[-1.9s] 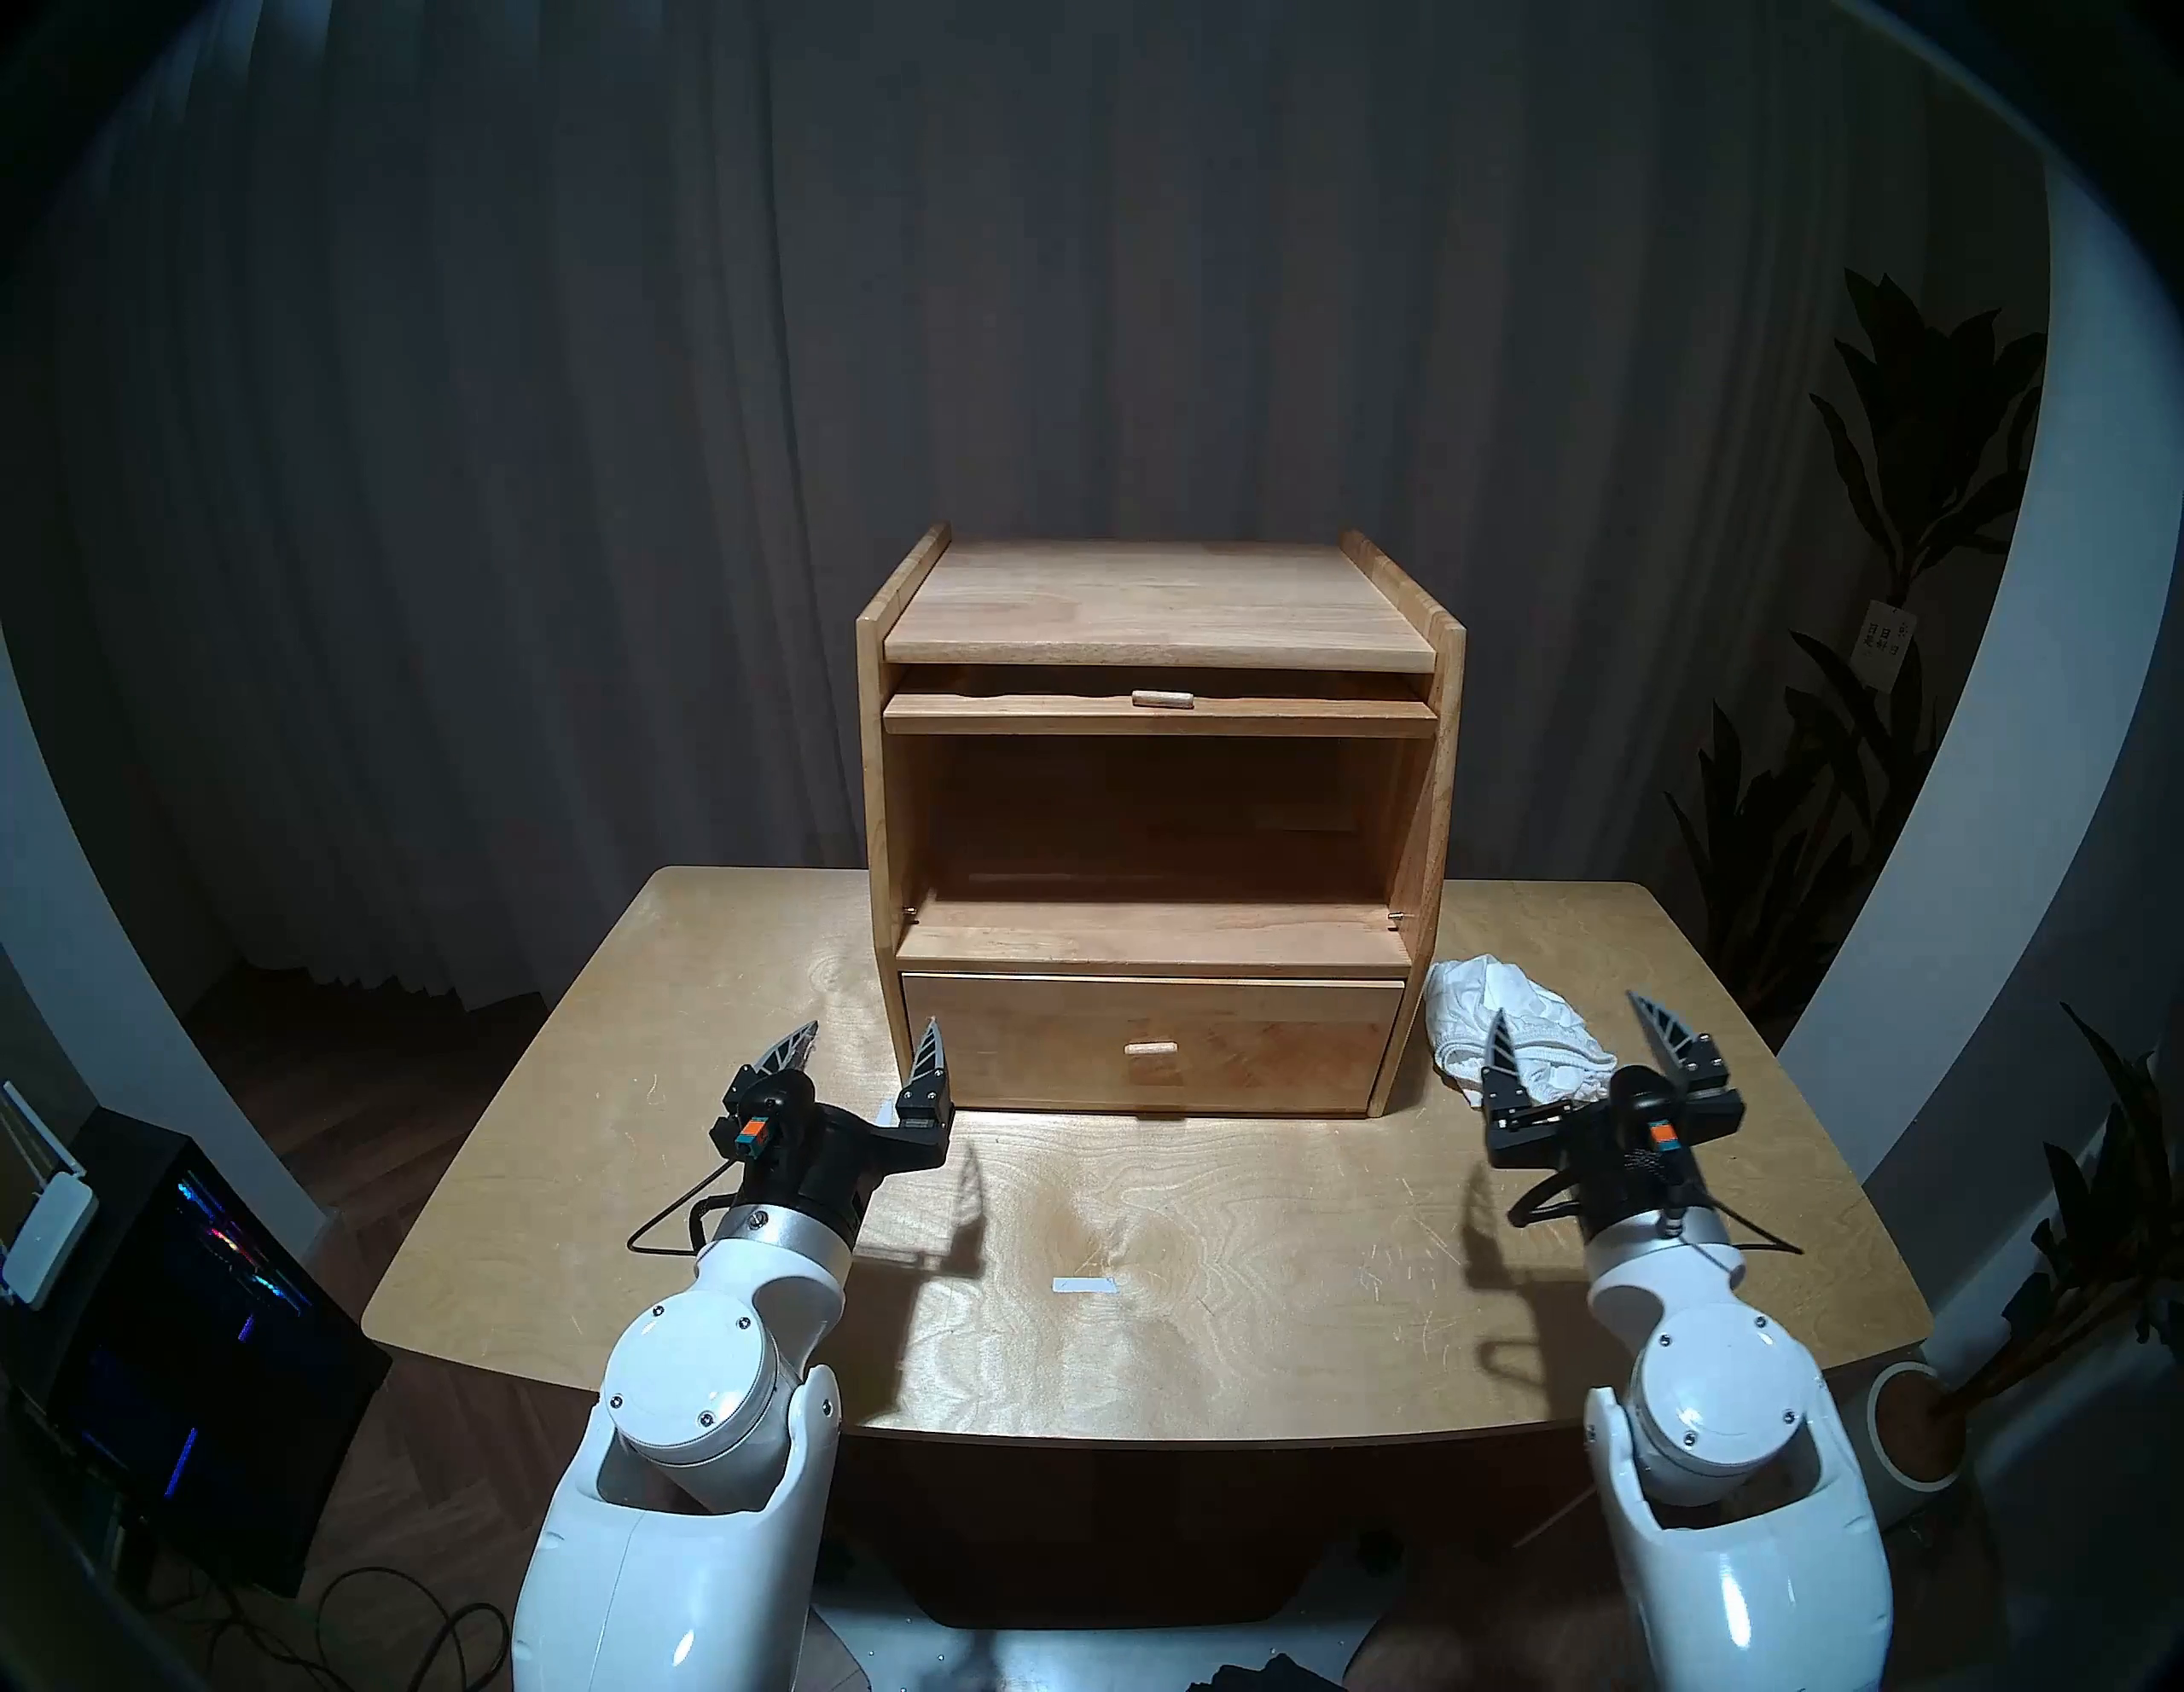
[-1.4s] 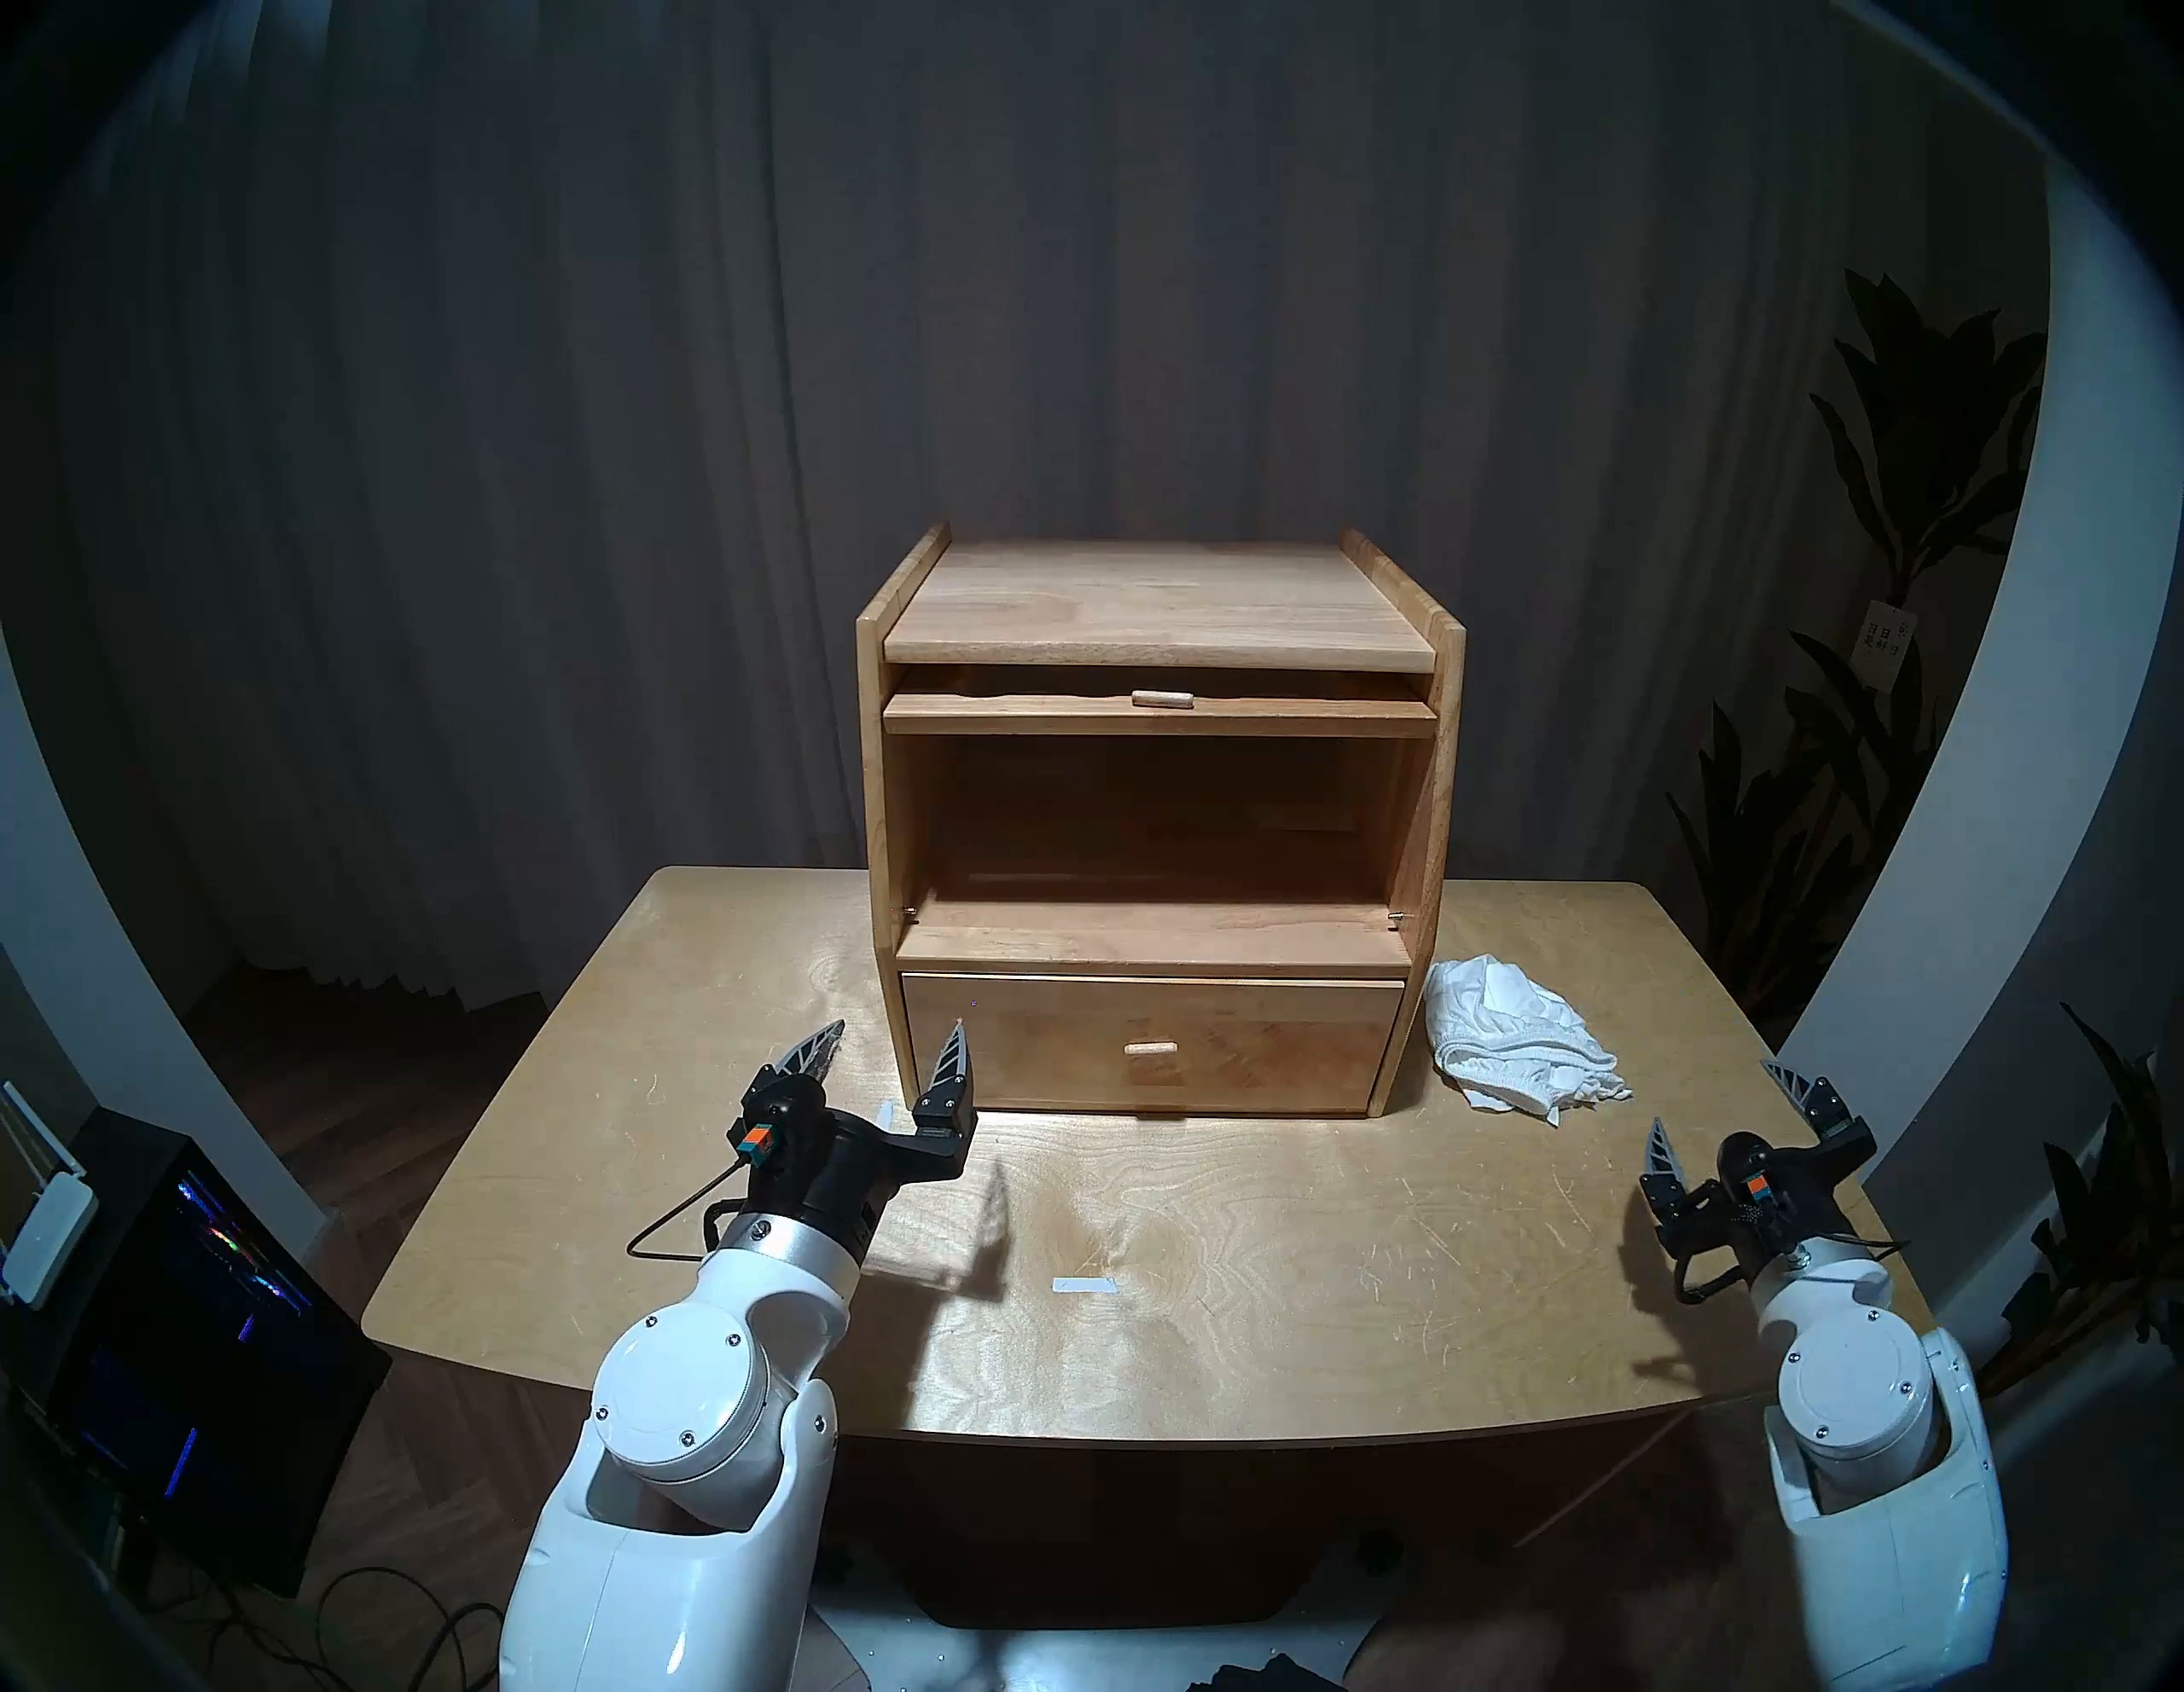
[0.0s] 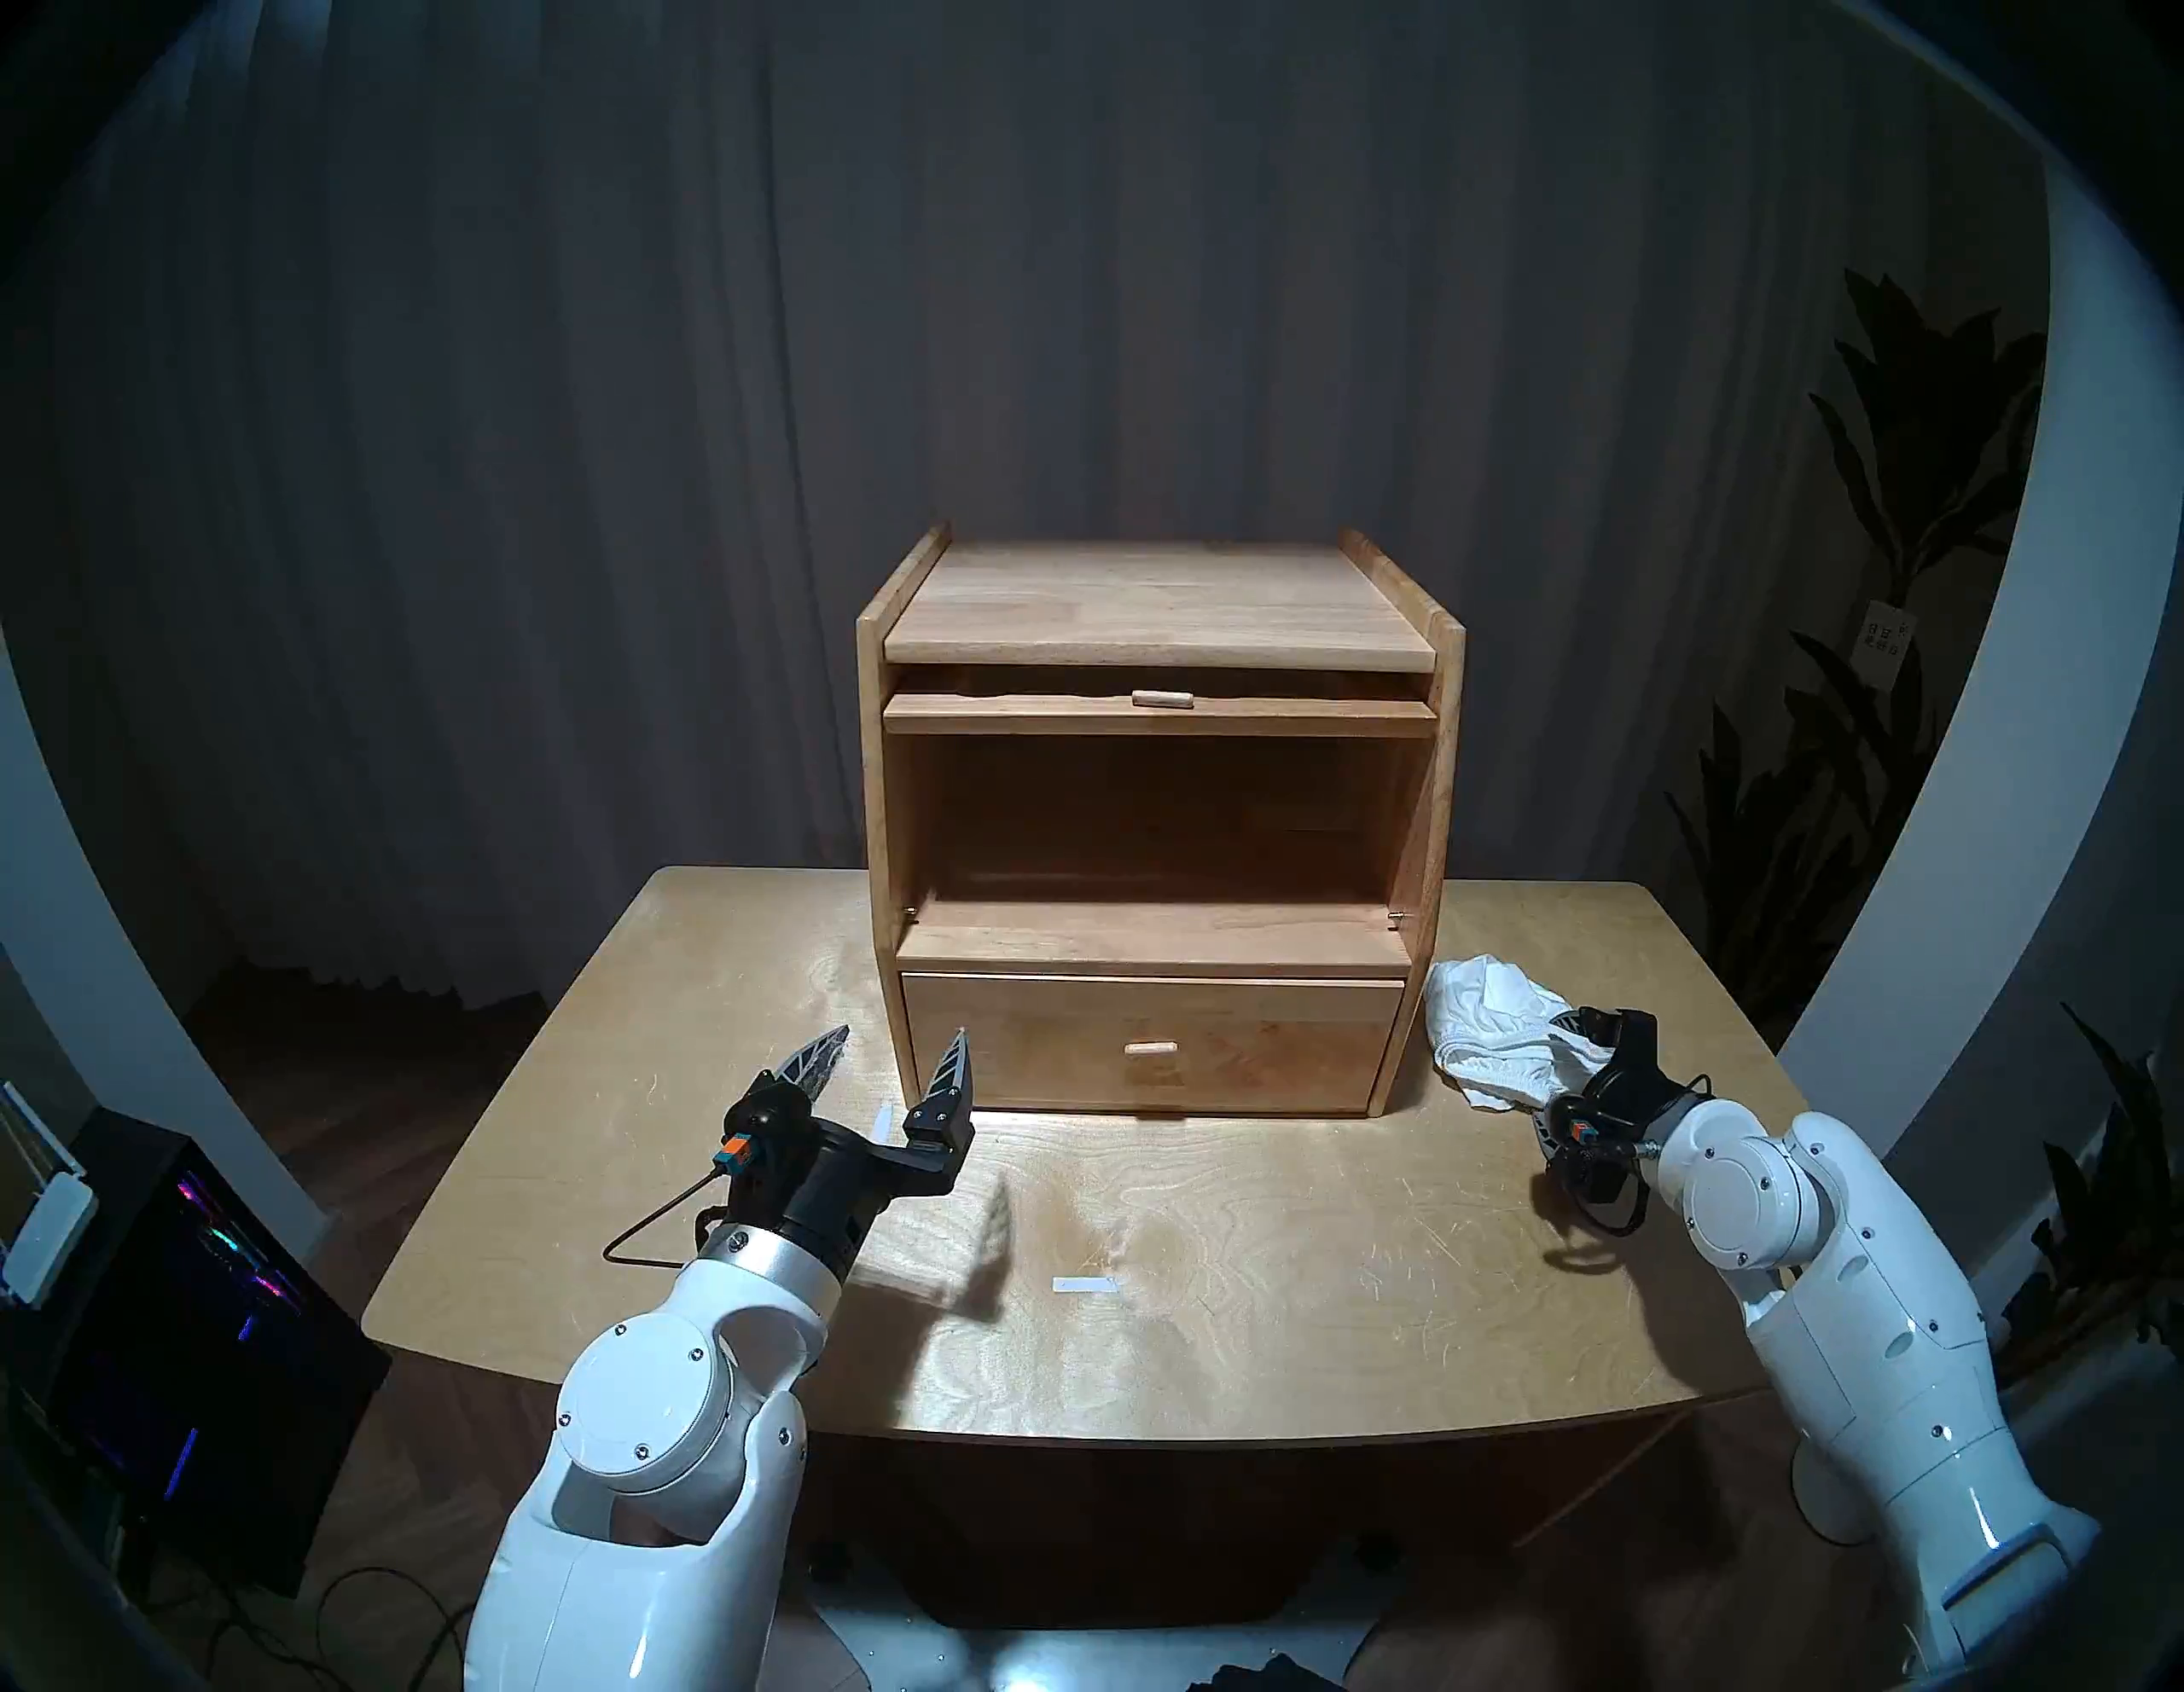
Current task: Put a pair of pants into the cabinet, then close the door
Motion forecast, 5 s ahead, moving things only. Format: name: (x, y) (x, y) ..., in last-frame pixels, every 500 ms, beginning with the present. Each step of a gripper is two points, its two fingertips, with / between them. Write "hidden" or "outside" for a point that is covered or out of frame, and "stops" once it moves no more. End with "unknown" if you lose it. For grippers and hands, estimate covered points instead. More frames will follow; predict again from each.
white pants: (1515, 1034) (1505, 1013) (1515, 918) (1509, 639) (1446, 392) (1176, 355) (1055, 627) (1099, 833) (1177, 881) (1191, 852) (1152, 837)
robot's right gripper: (1549, 1023)/(1531, 1108) (1528, 1040)/(1528, 1044) (1562, 876)/(1561, 879) (1657, 585)/(1654, 588) (1554, 302)/(1550, 304) (1249, 314)/(1245, 317) (1149, 620)/(1146, 623) (1138, 882)/(1135, 884) (1310, 843)/(1306, 843) (1215, 858)/(1211, 858) (1215, 826)/(1212, 826)

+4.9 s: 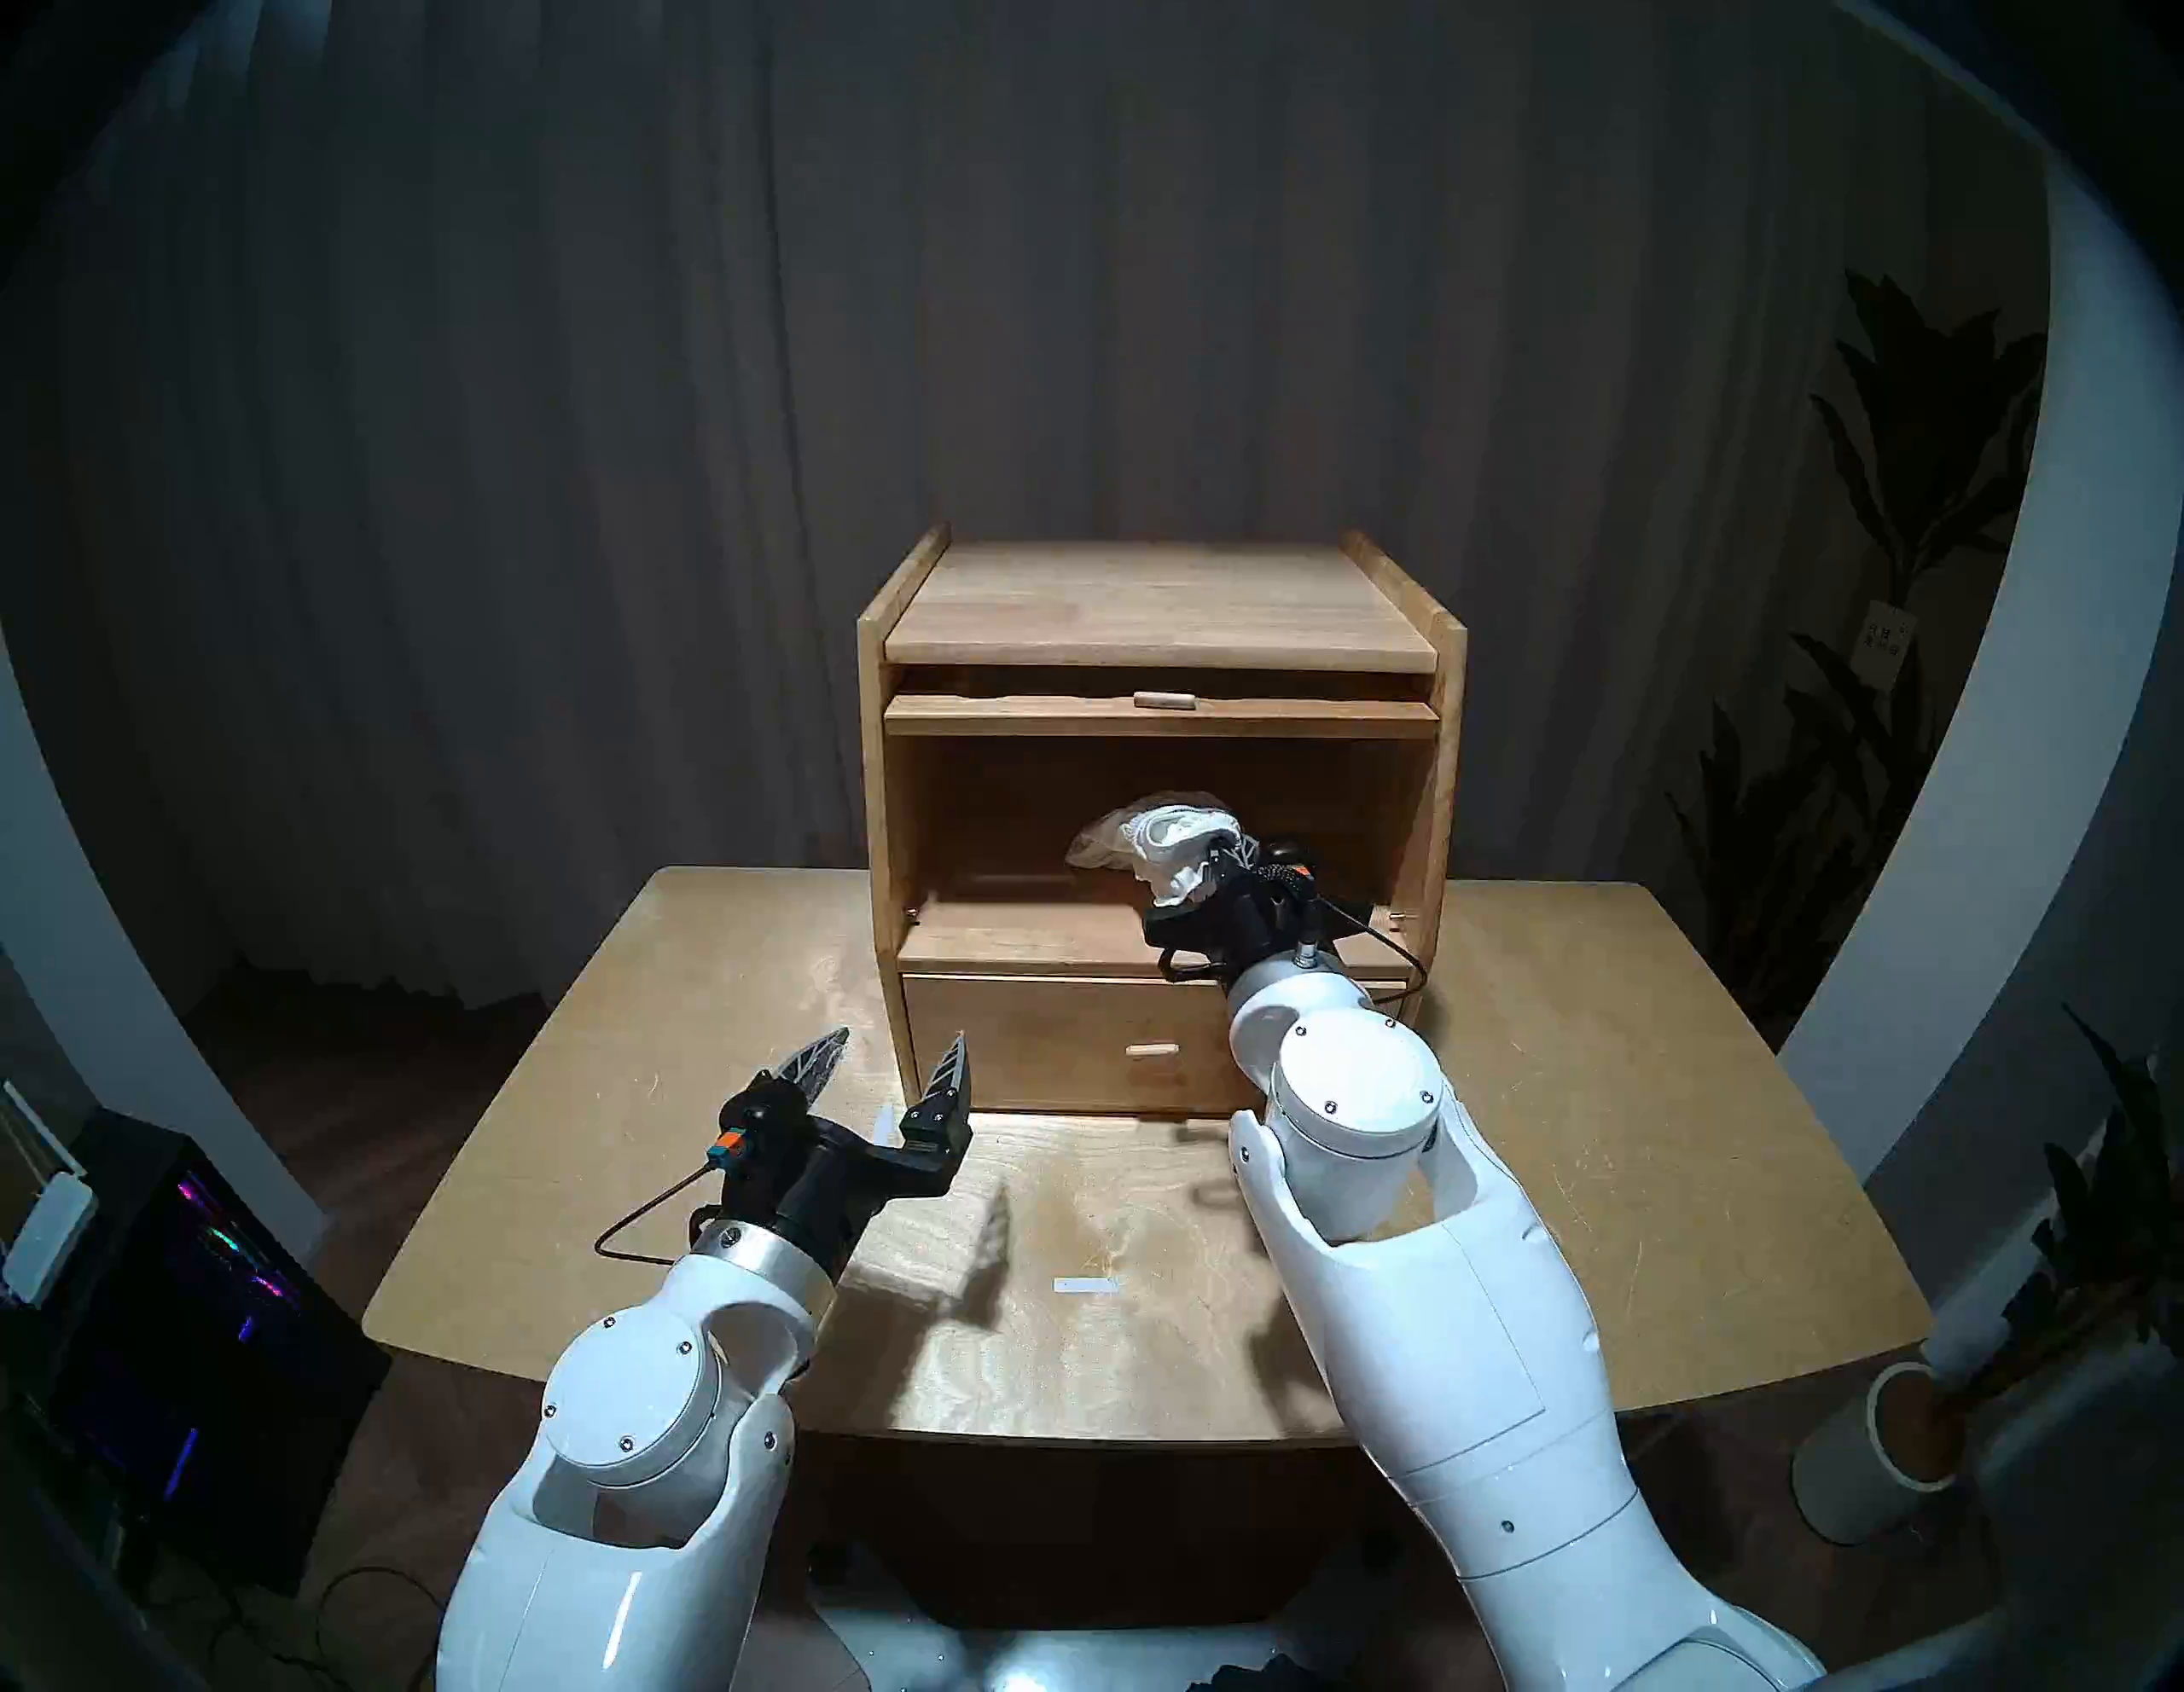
white pants: (1160, 846) (1129, 817) (1119, 808) (1124, 811) (1132, 815) (1143, 826) stops
robot's right gripper: (1222, 830)/(1218, 830) (1179, 801)/(1175, 802) (1192, 789)/(1156, 799) (1184, 755)/(1106, 809) (1241, 724)/(1165, 787) (1206, 801)/(1136, 874) (988, 844)/(919, 942) (876, 536)/(768, 663) (1321, 344)/(1192, 423) (1625, 607)/(1510, 637) (1668, 791)/(1571, 776)

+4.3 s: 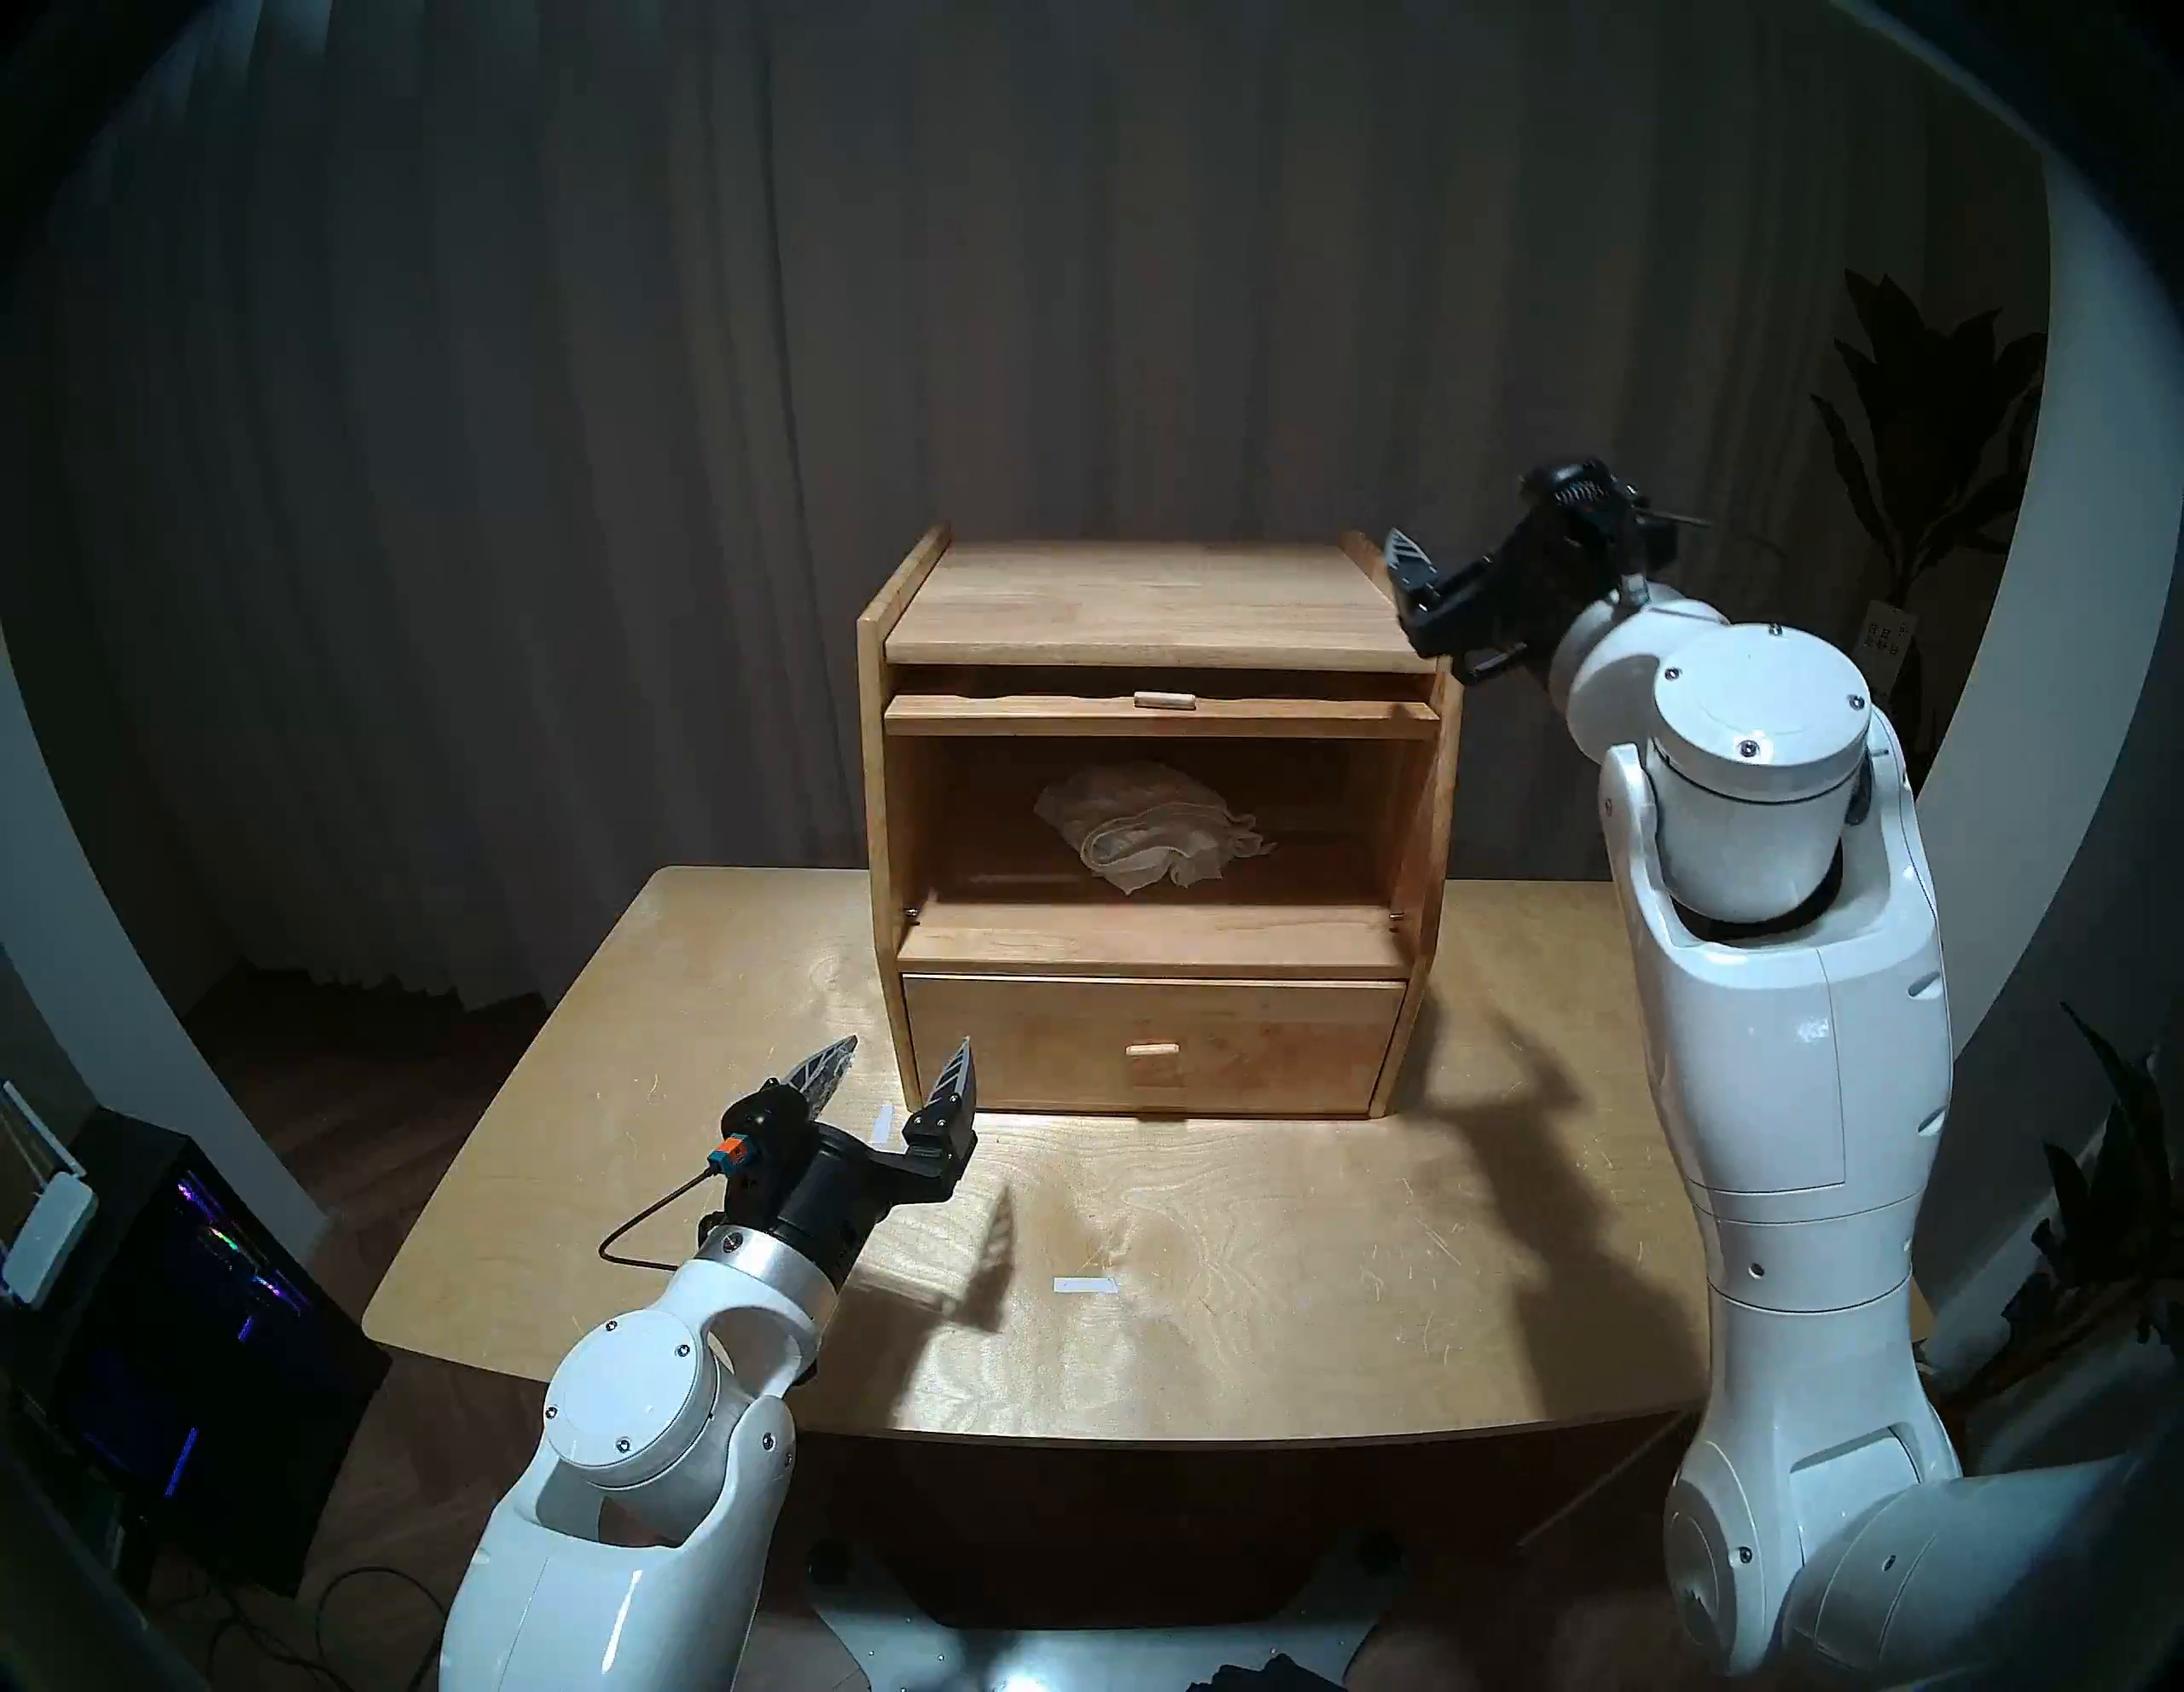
robot's left gripper: (863, 1042)/(964, 1049) (863, 1040)/(964, 1048) (862, 1035)/(964, 1045) (851, 966)/(966, 1002) (934, 860)/(1037, 958) (991, 866)/(1019, 988) (961, 817)/(984, 936) (946, 733)/(975, 851) (989, 727)/(994, 838) (963, 717)/(969, 831) (966, 751)/(964, 856)
robot's right gripper: (1541, 495)/(1420, 541) (1679, 738)/(1571, 741) (1632, 802)/(1548, 777) (1634, 793)/(1552, 769) (1635, 785)/(1554, 761) (1637, 777)/(1555, 754) (1640, 767)/(1558, 746) (1642, 762)/(1559, 741) stops

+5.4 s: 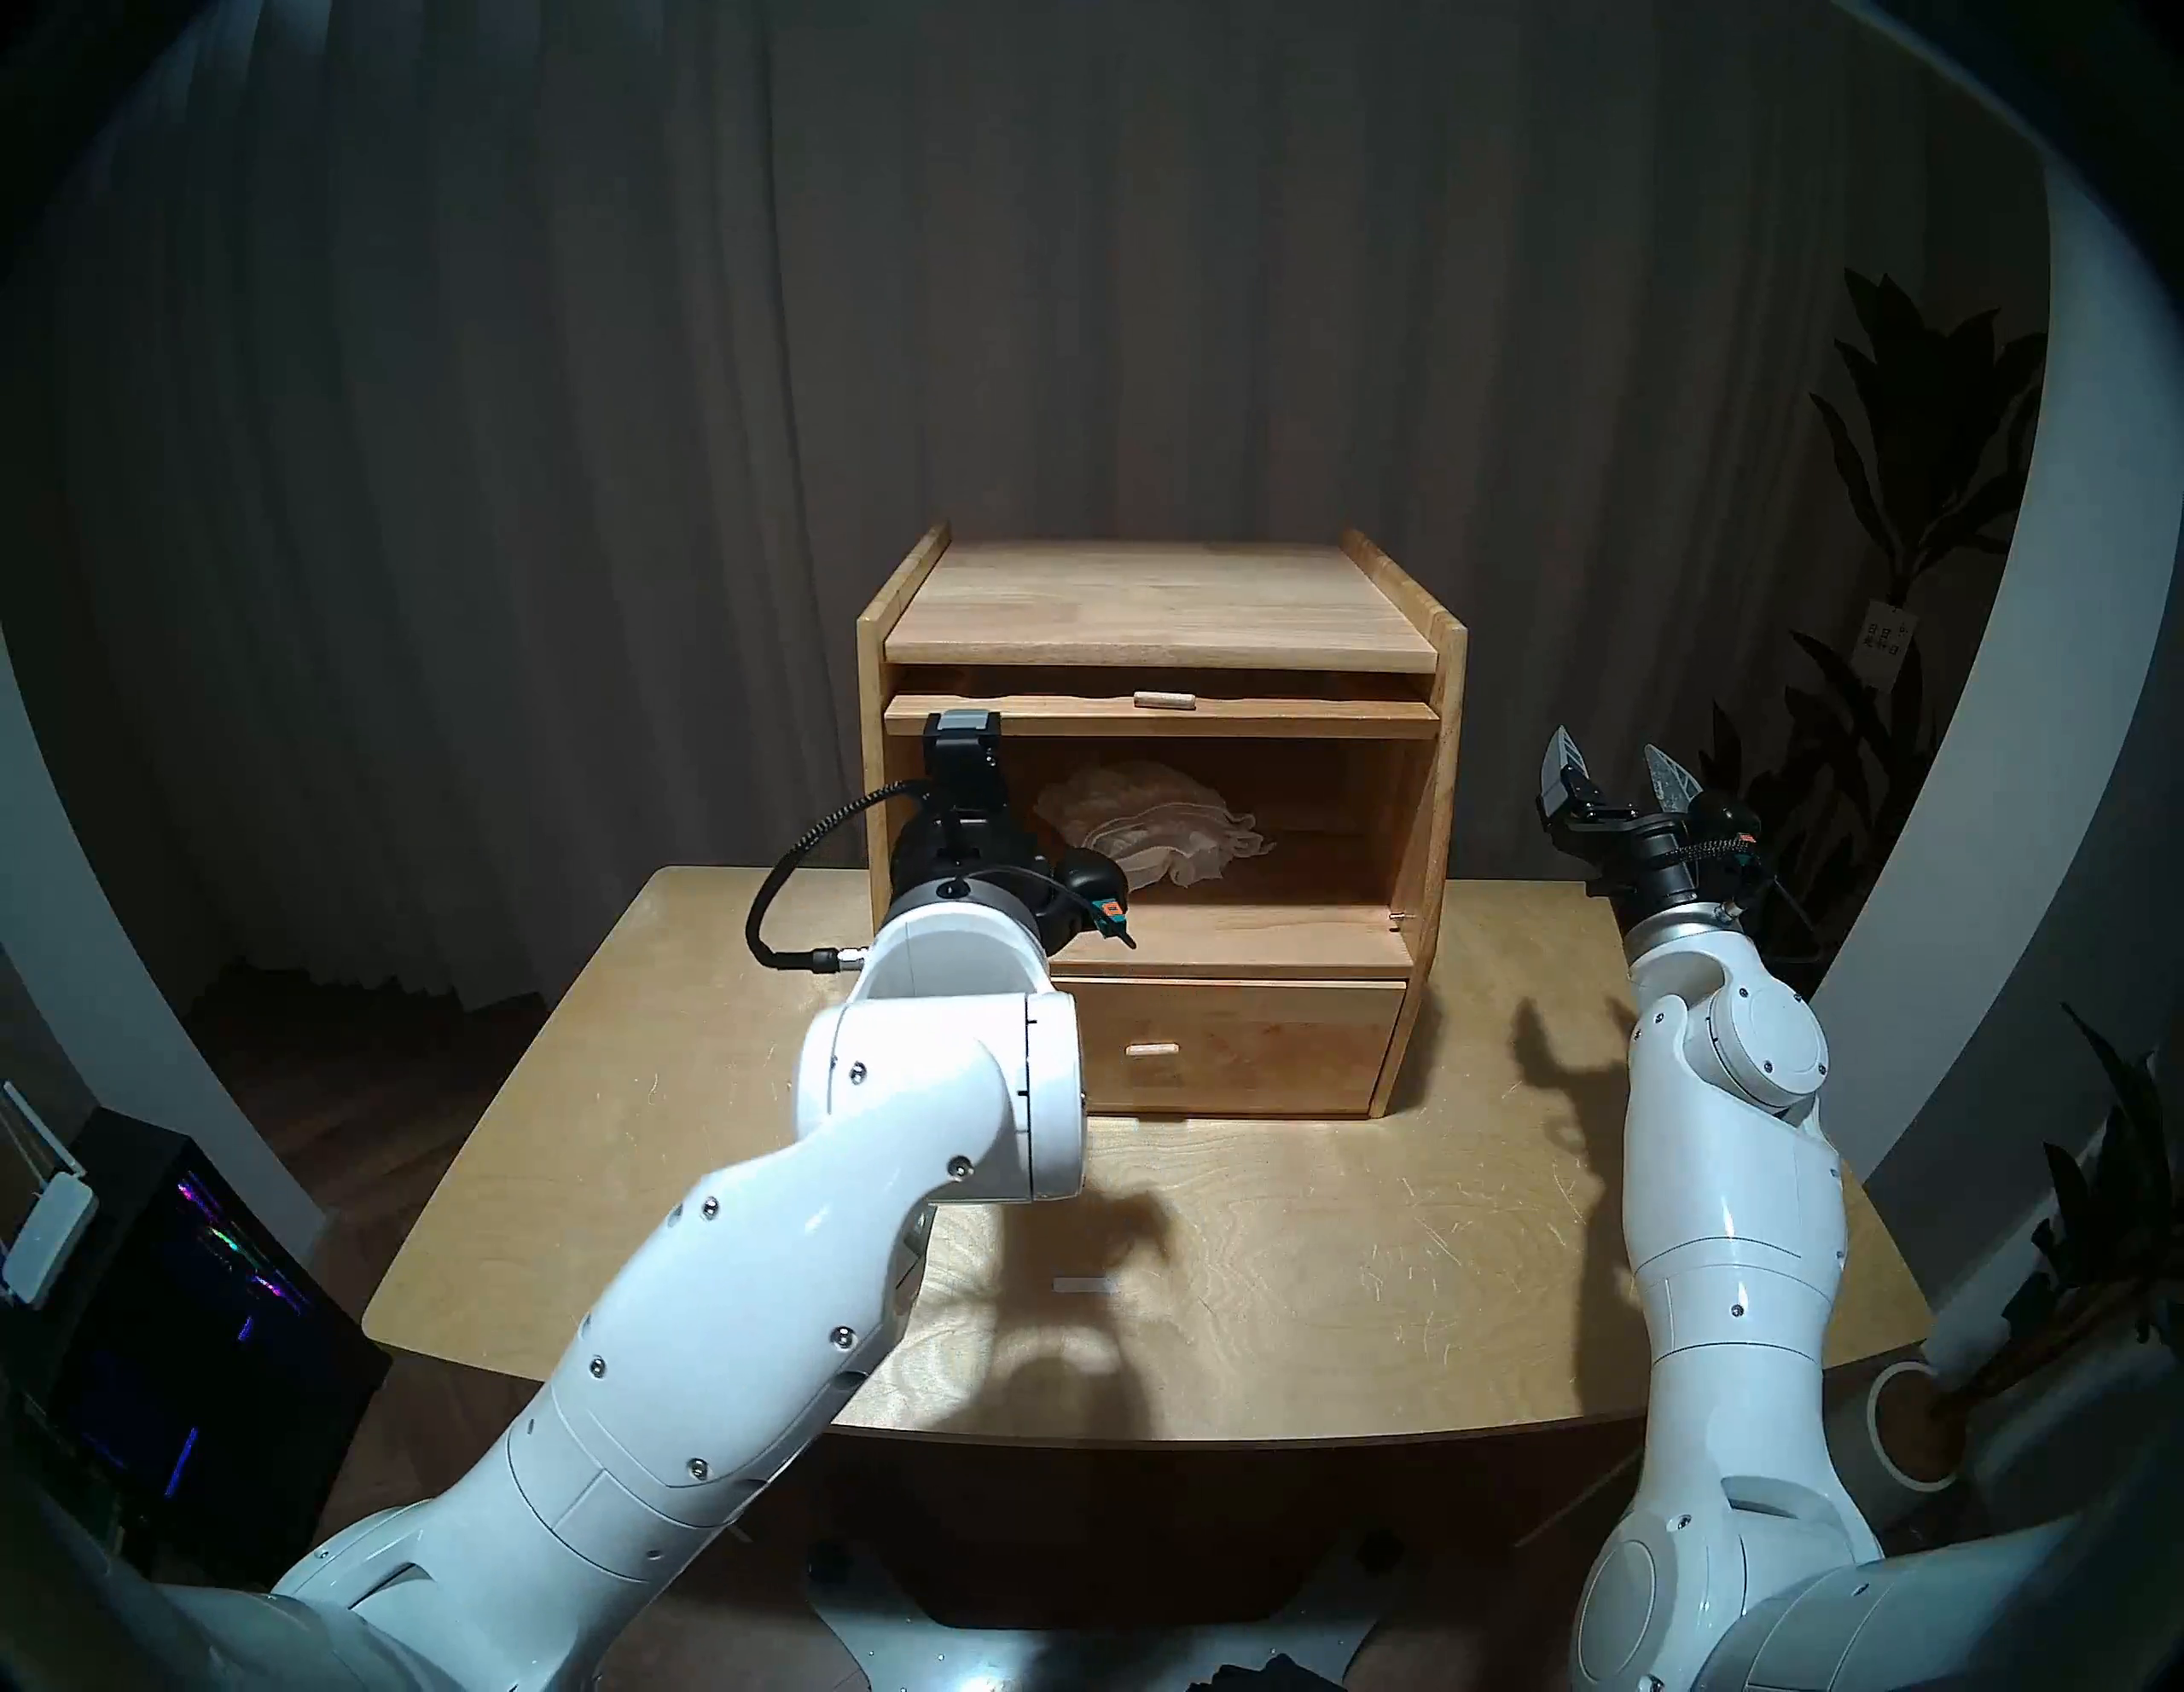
robot's left gripper: (976, 719)/(985, 830) (1026, 725)/(1021, 831) (990, 653)/(983, 757) (992, 672)/(988, 774) (1032, 668)/(1028, 770) (985, 673)/(988, 773) (990, 680)/(992, 777) (1023, 637)/(1021, 736) (1026, 683)/(1030, 708) (1007, 701)/(1010, 719) (981, 718)/(982, 729)

